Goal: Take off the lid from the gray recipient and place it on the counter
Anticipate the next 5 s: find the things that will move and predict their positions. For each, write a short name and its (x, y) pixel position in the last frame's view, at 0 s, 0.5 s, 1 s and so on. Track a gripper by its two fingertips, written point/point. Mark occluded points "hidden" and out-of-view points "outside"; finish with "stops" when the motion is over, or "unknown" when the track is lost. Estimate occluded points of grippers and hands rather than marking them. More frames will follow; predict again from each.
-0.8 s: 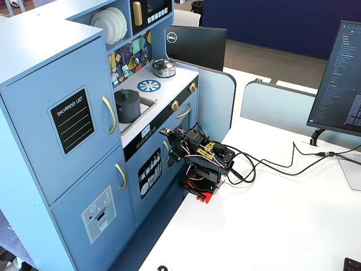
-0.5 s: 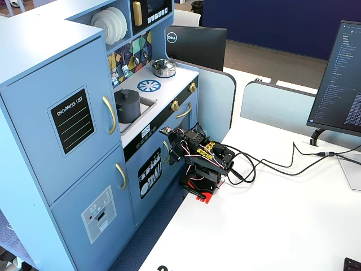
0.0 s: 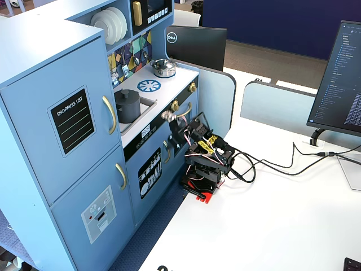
gray pot lid: (126, 97) (126, 97) (126, 97) (126, 97) (131, 95) (143, 90) (155, 85) (159, 85) (159, 88) (159, 91) (159, 92)
black robot gripper: (174, 156)/(176, 155) (153, 131)/(158, 127) (131, 107)/(141, 100) (120, 97)/(129, 91) (124, 96)/(129, 91) (137, 90)/(142, 86) (151, 84)/(155, 82) (156, 84)/(160, 81) (155, 87)/(160, 84) (154, 90)/(160, 87) (160, 116)/(164, 114)

